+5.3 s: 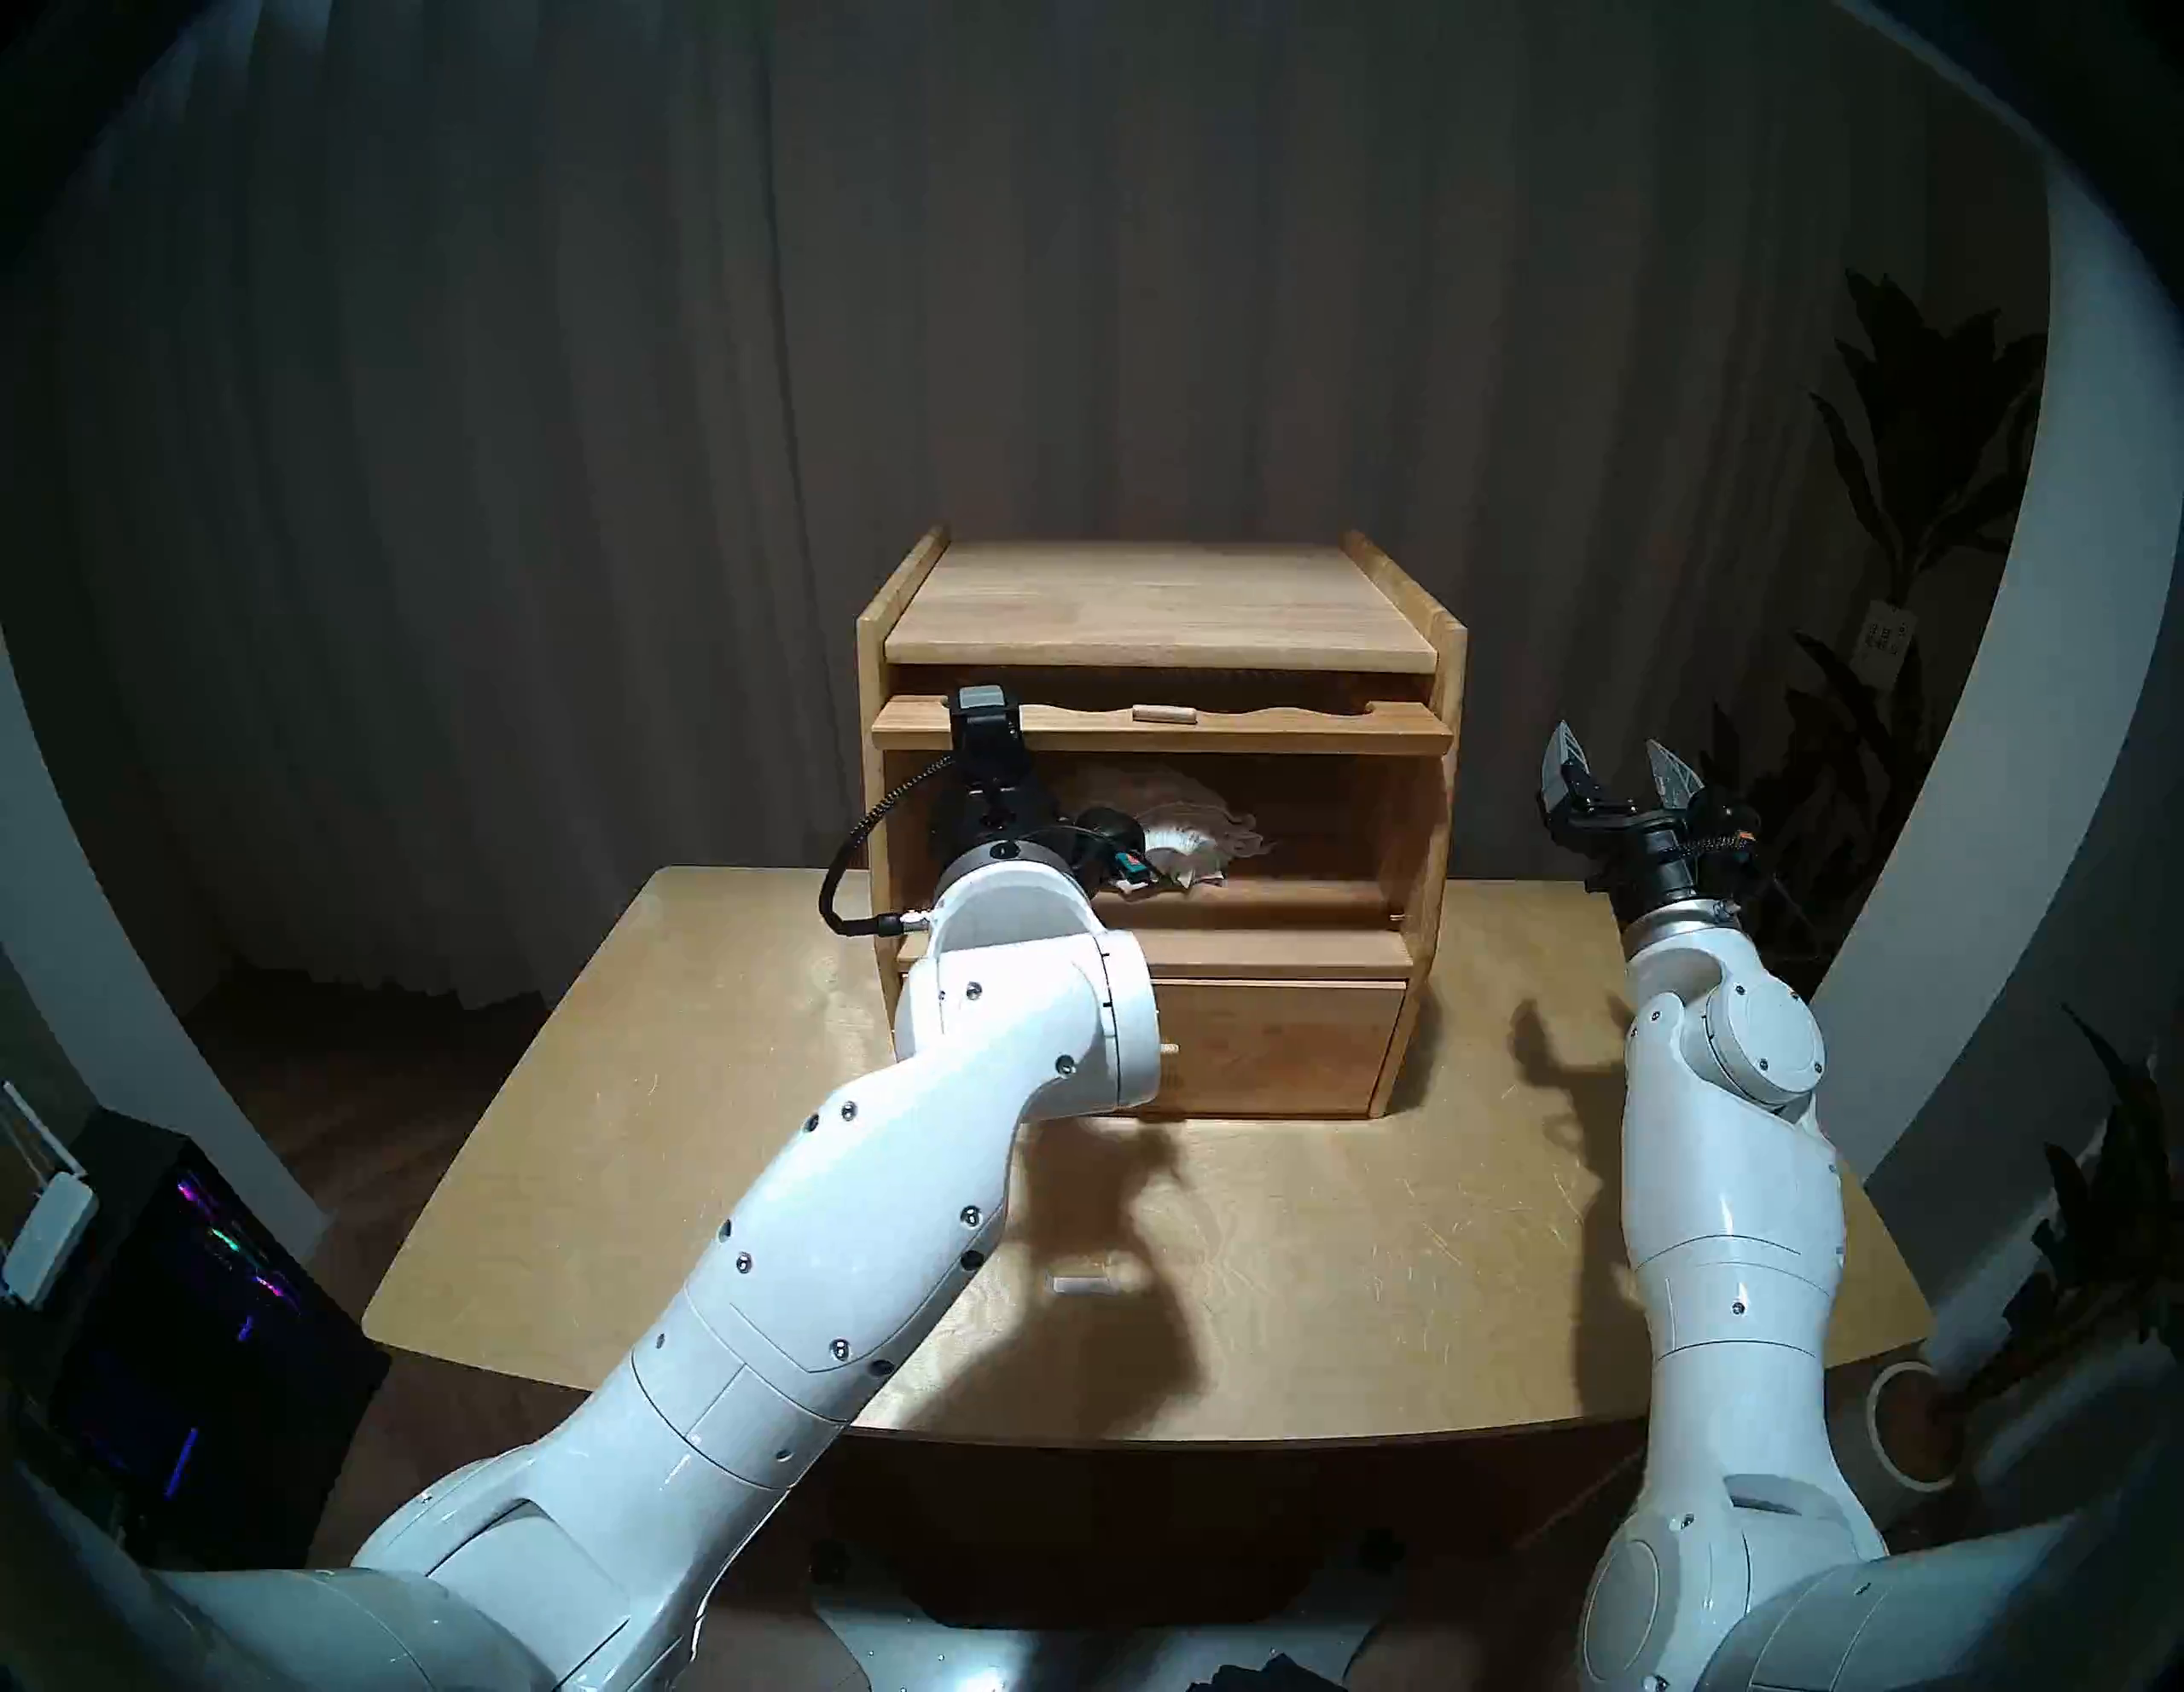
wooden cabinet door with wavy window: (1160, 699) (1160, 700) (1160, 706) (1160, 728) (1160, 755) stops
robot's left gripper: (980, 729)/(984, 770) (999, 691)/(998, 788) (1012, 656)/(1012, 722) (992, 711)/(995, 740) (967, 761)/(972, 788) (952, 817)/(954, 825) (936, 794)/(938, 799) (988, 798)/(989, 804) (997, 731)/(1002, 837) (993, 733)/(995, 762) (1011, 770)/(1016, 799)

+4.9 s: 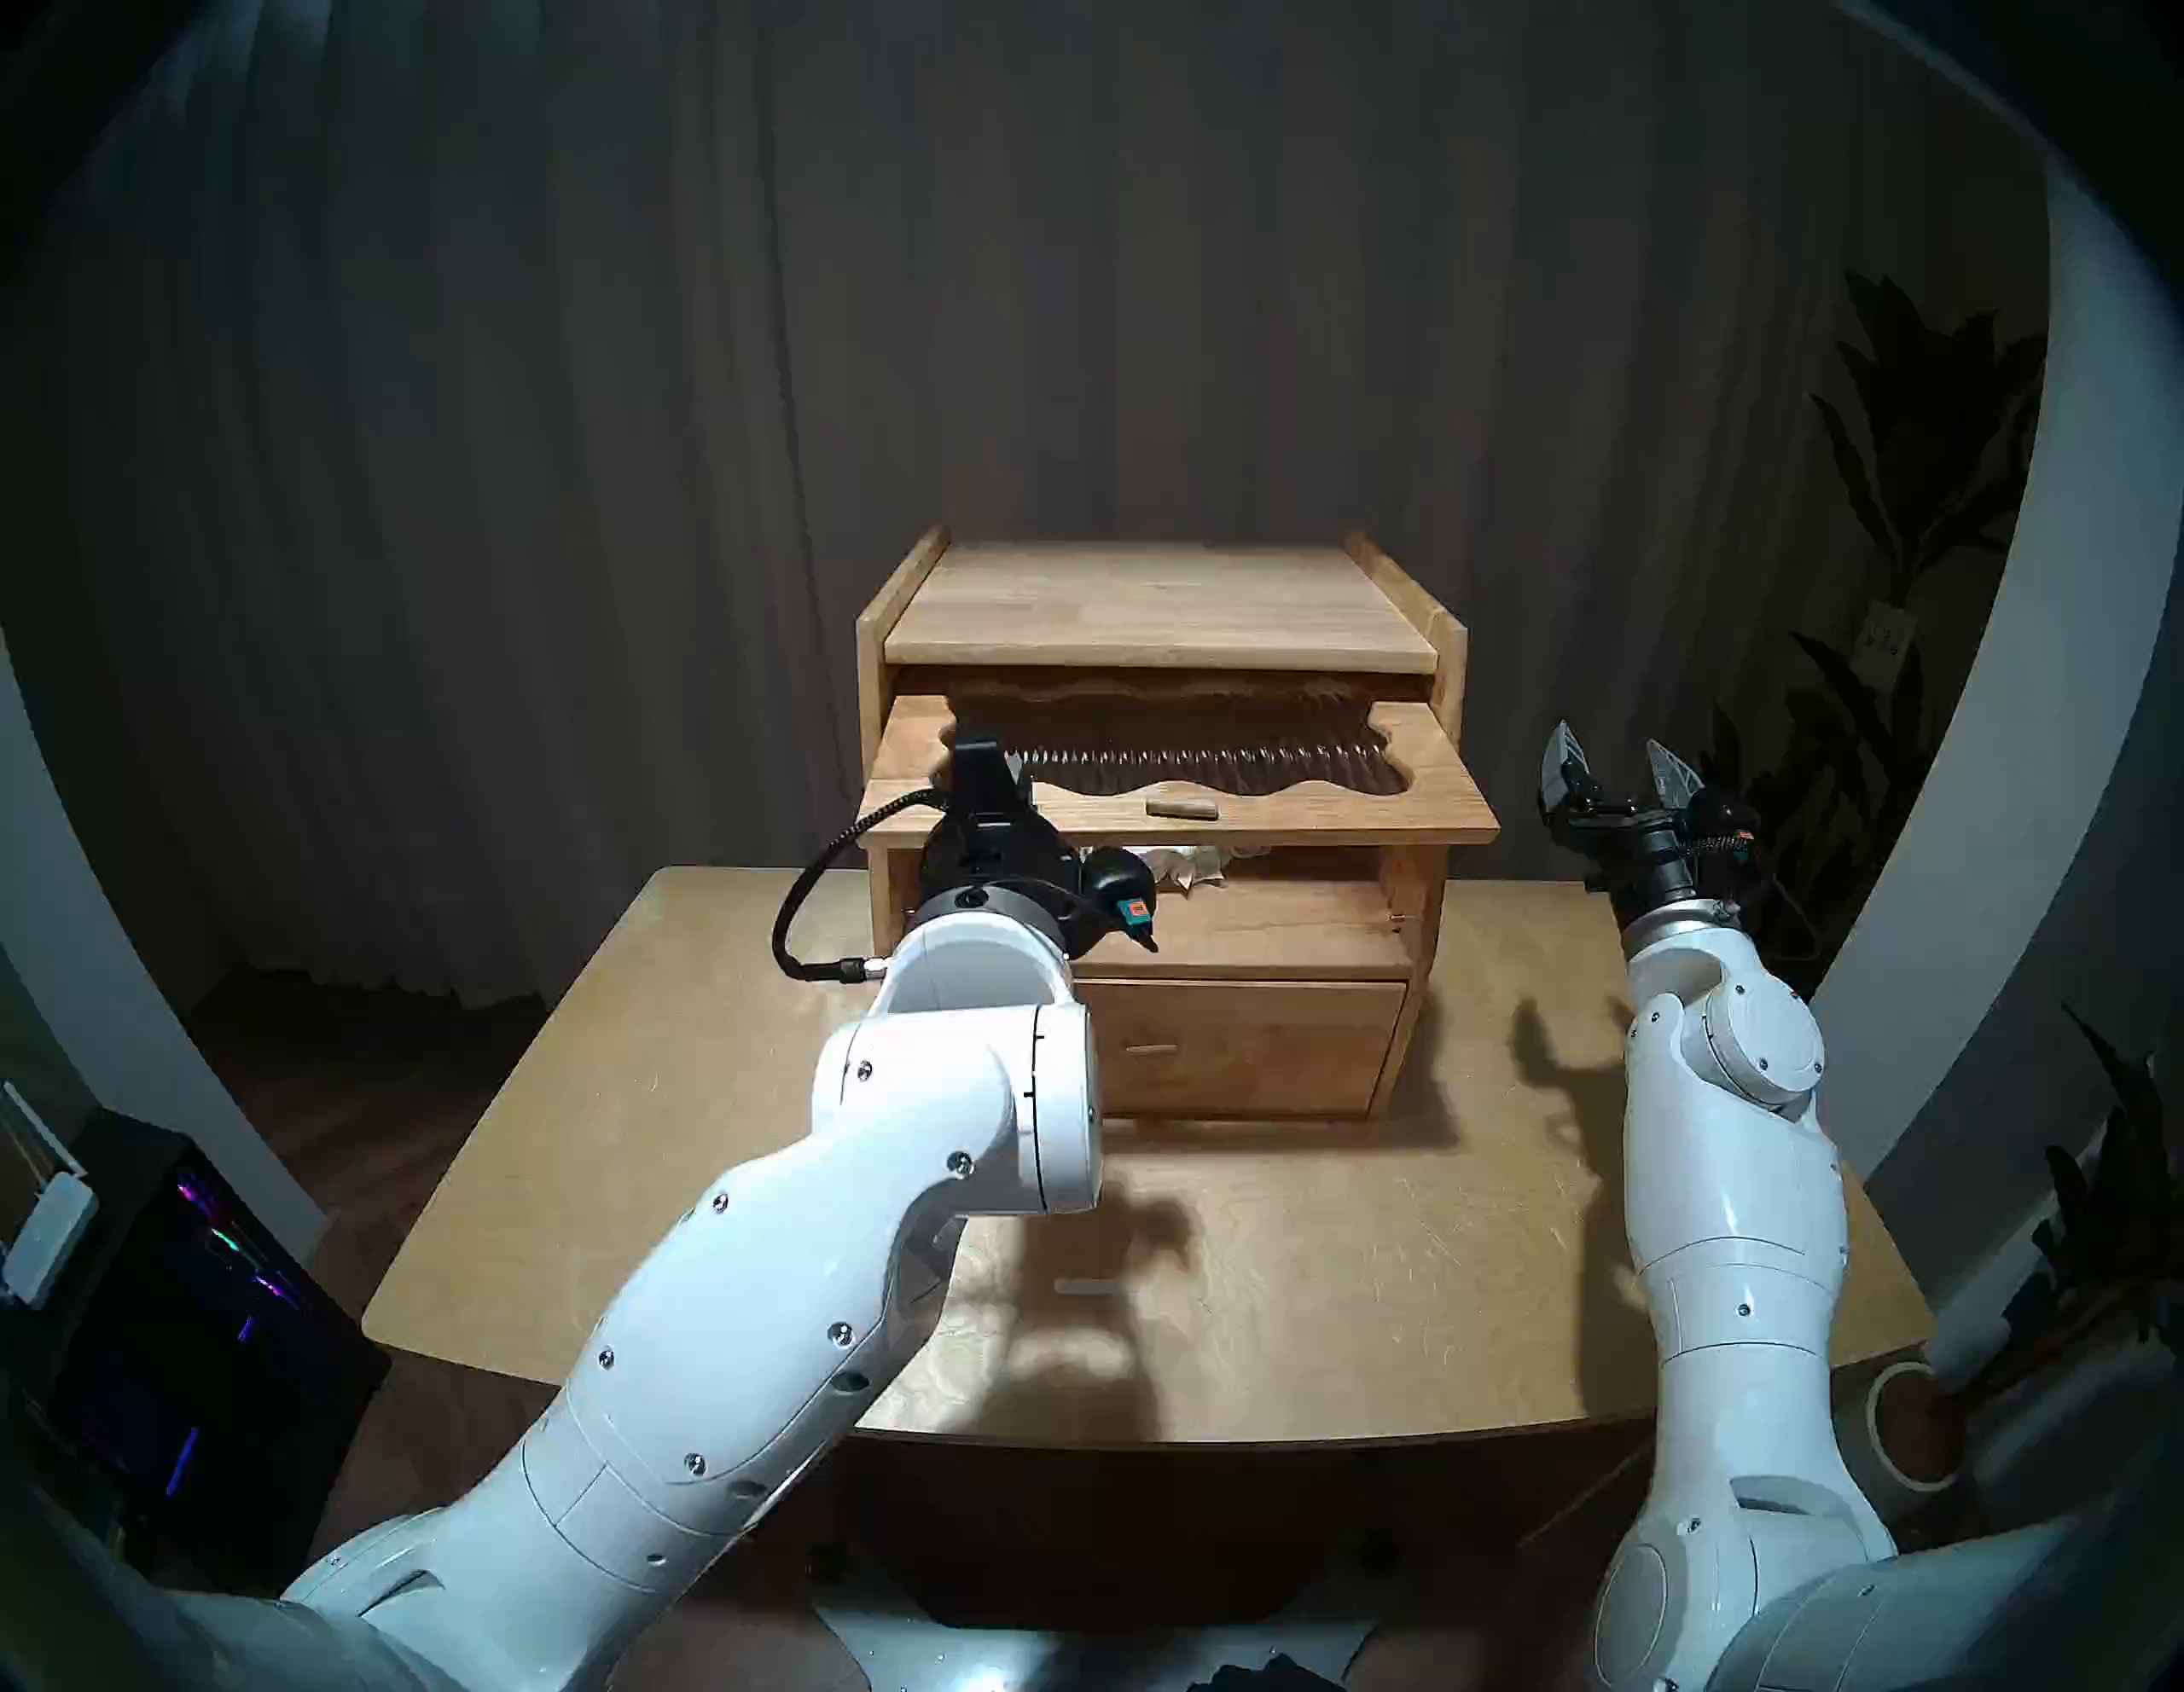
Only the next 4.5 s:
wooden cabinet door with wavy window: (1174, 761) (1177, 764) (1177, 764) (1176, 761) (1174, 757) (1170, 774) (1165, 792) (1157, 808) stops
robot's left gripper: (1007, 760)/(1011, 789) (975, 792)/(981, 817) (923, 815)/(928, 837) (1033, 765)/(1043, 871) (1079, 718)/(1084, 802) (1052, 783)/(1056, 813) (1088, 893)/(1091, 911) (1029, 951)/(1053, 1069) (903, 818)/(958, 933) (709, 642)/(803, 749)

